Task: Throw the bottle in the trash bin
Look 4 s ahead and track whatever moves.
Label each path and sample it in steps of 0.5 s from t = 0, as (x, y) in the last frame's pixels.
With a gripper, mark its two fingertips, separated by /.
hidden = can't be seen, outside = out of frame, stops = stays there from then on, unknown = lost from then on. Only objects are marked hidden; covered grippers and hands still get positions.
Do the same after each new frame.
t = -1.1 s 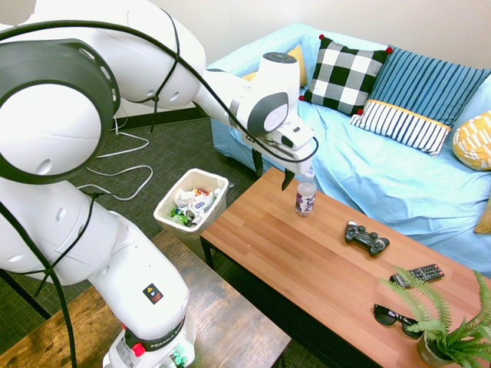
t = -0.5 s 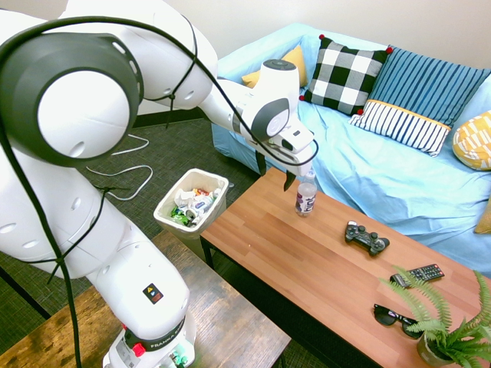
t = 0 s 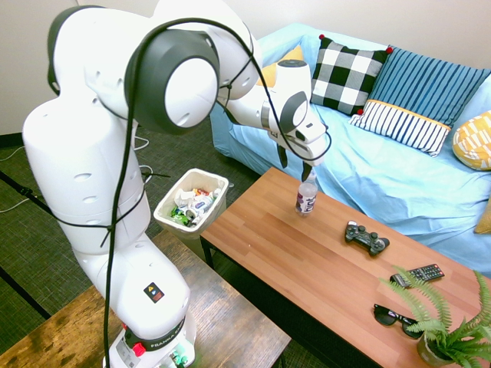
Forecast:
clear plastic bottle with purple label: (306, 194) (306, 194) (306, 194) (301, 185) (297, 175) (258, 165) (214, 165) (200, 174) (196, 176)
gripper: (304, 179)/(287, 166) (314, 182)/(298, 170) (318, 186)/(303, 173) (318, 184)/(306, 174) (314, 179)/(308, 174) (259, 139)/(253, 135) (212, 153)/(206, 152) (199, 159)/(193, 158) (196, 161)/(190, 160)

